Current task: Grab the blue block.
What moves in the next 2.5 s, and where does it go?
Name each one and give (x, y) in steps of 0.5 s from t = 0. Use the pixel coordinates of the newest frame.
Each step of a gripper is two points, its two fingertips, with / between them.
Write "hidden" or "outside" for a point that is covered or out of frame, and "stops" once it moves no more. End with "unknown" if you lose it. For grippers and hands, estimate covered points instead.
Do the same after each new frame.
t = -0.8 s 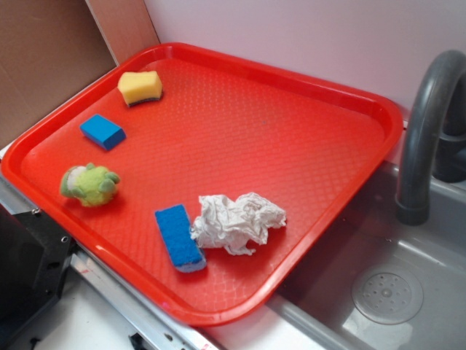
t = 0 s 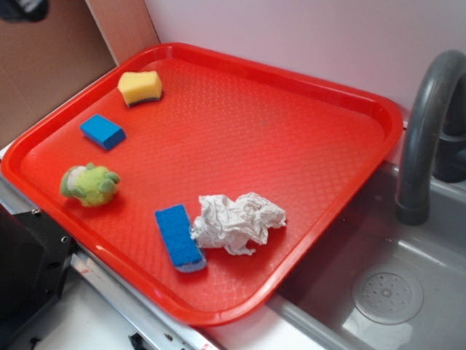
robot's right gripper: (13, 25)/(63, 24) (56, 77)/(112, 54) (83, 133)/(122, 100) (85, 147)/(119, 115) (97, 159)/(130, 128) (104, 159)/(129, 137)

